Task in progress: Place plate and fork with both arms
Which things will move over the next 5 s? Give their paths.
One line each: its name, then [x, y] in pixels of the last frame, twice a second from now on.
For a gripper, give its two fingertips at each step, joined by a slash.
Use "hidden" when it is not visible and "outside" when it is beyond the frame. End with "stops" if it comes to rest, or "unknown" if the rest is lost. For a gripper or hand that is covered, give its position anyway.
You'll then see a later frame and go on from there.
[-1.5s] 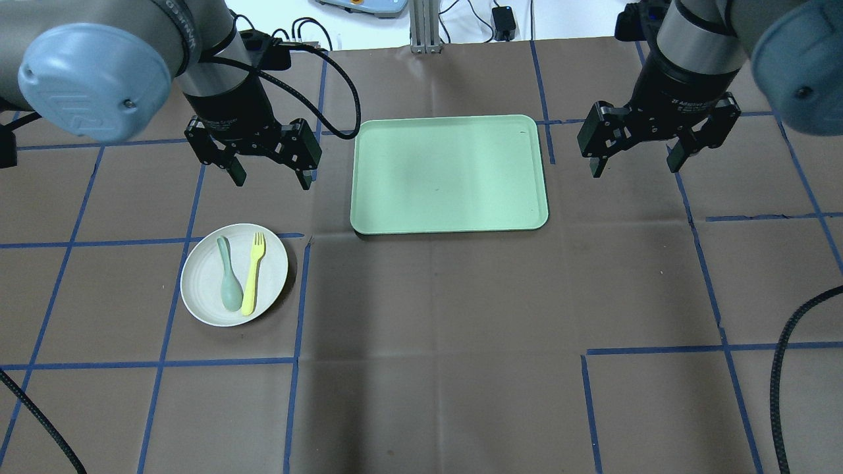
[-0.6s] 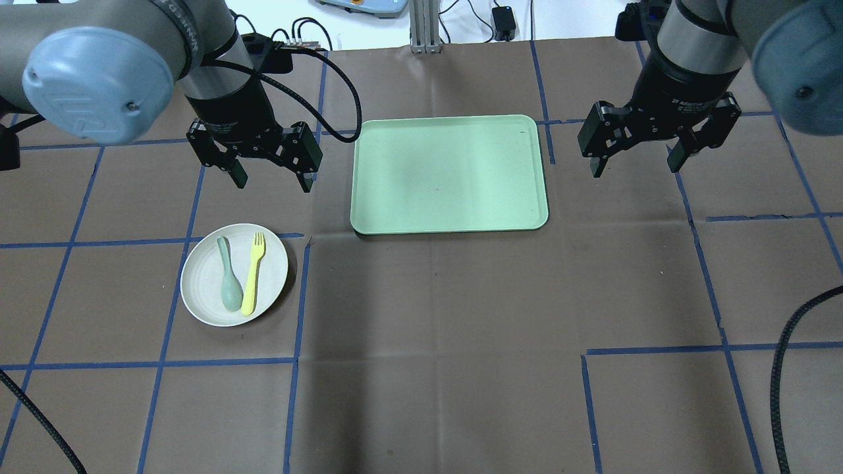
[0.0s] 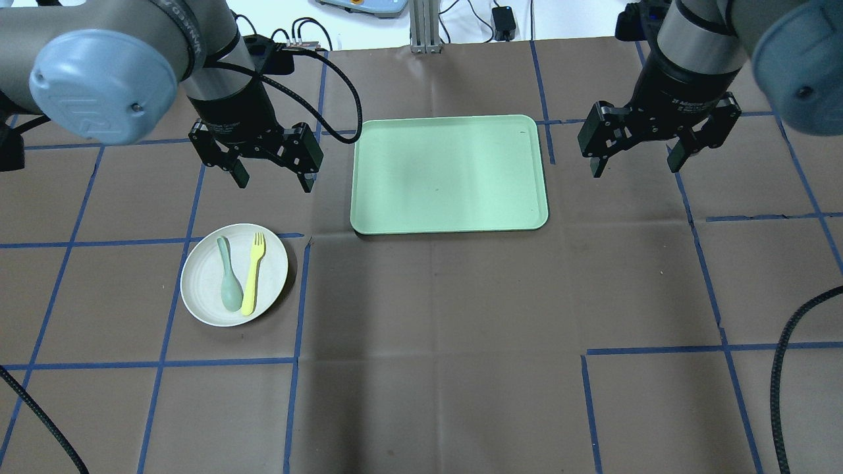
white plate: [234, 274] [234, 274] [234, 274] [234, 274] [234, 274] [234, 274] [234, 274] [234, 274] [249, 258] [268, 236] [306, 210]
yellow fork: [253, 274] [253, 274] [253, 274] [253, 274] [253, 274] [253, 274] [253, 274] [253, 274] [267, 257] [286, 234] [322, 207]
grey-green spoon: [229, 275] [229, 275] [229, 275] [229, 275] [229, 275] [229, 275] [229, 275] [229, 275] [243, 260] [261, 240] [297, 215]
robot's left gripper: [248, 184]/[307, 187] [248, 183]/[307, 186] [224, 194]/[278, 197] [183, 203]/[228, 207] [160, 237]/[198, 238] [162, 255]/[198, 253] [173, 264]/[202, 261] [189, 271]/[199, 270] [194, 269]/[195, 268] [210, 243]/[212, 242] [285, 194]/[287, 193]

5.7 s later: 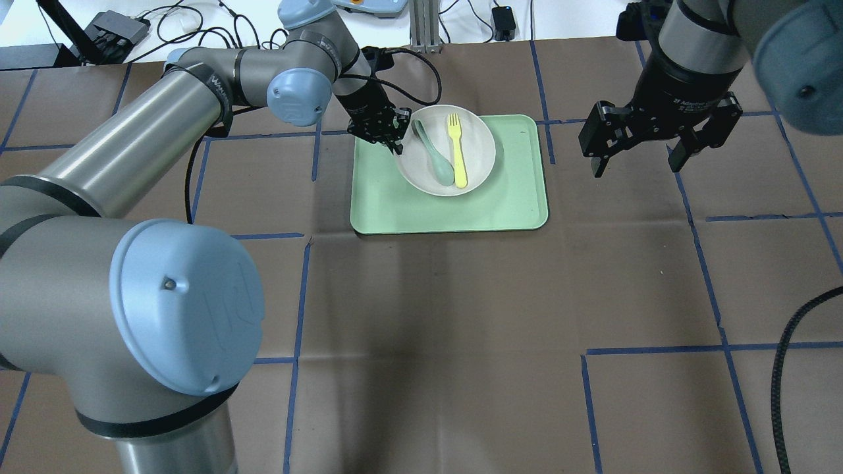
robot's left gripper: [396, 150]/[397, 149] [398, 153]/[400, 153] [392, 158]/[401, 156] [348, 149]/[386, 145] [290, 147]/[347, 147] [257, 205]/[319, 207] [244, 206]/[304, 209] [243, 210]/[303, 213] [245, 220]/[304, 222] [244, 219]/[303, 222] [243, 213]/[303, 217]
robot's right gripper: [599, 171]/[669, 167] [599, 171]/[669, 167] [598, 171]/[669, 167] [601, 162]/[670, 156] [563, 128]/[624, 123] [486, 100]/[540, 94] [444, 108]/[490, 99] [449, 132]/[476, 127] [453, 149]/[475, 144] [454, 162]/[475, 157] [452, 160]/[473, 156]

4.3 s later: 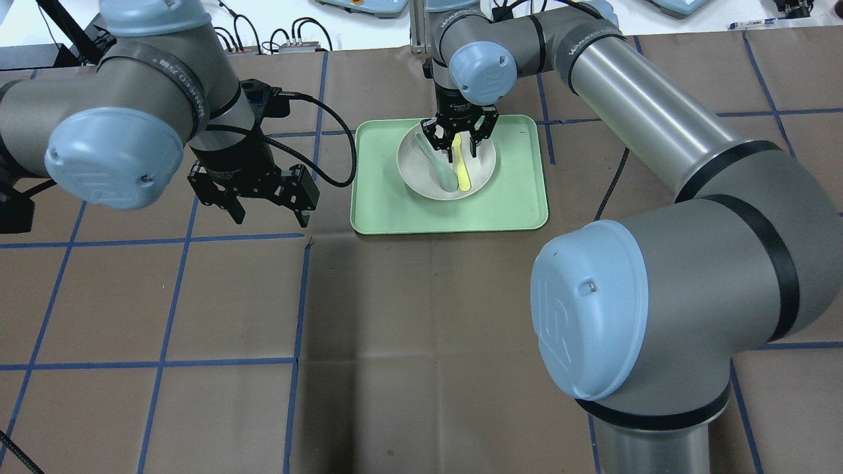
yellow fork: [458, 157] [458, 157] [458, 157] [459, 157] [460, 157] [461, 157] [459, 156] [460, 149] [475, 144] [523, 150] [523, 161]
robot's left gripper: [245, 219]/[303, 222] [242, 216]/[302, 219] [241, 208]/[302, 212] [239, 202]/[301, 207] [240, 192]/[301, 196] [240, 193]/[301, 197] stops
robot's right gripper: [454, 157]/[475, 152] [453, 163]/[474, 158] [451, 160]/[472, 155] [452, 159]/[471, 155] [453, 160]/[470, 156] [457, 160]/[466, 158] [457, 156]/[464, 155] [456, 148]/[463, 146] [477, 141]/[484, 140] [520, 150]/[528, 149] [520, 162]/[527, 162]

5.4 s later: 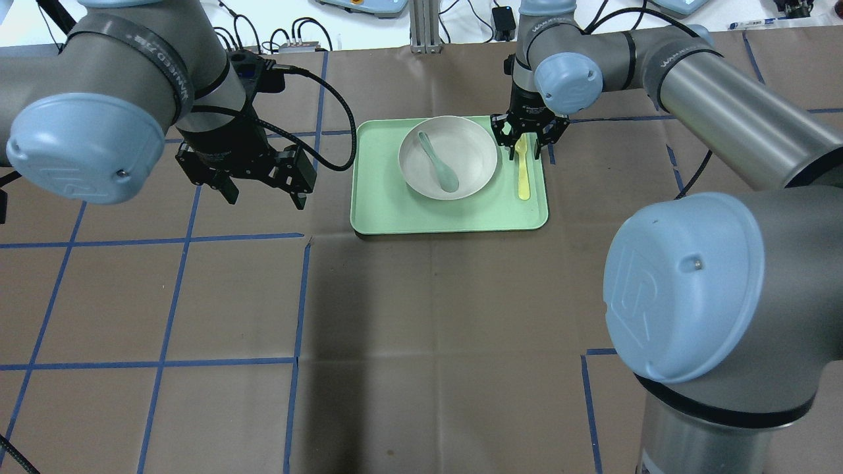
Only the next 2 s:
robot's right gripper: [516, 156]/[537, 155] [520, 136]/[570, 132] [565, 142]/[623, 136] [591, 170]/[656, 164] [594, 176]/[661, 170]

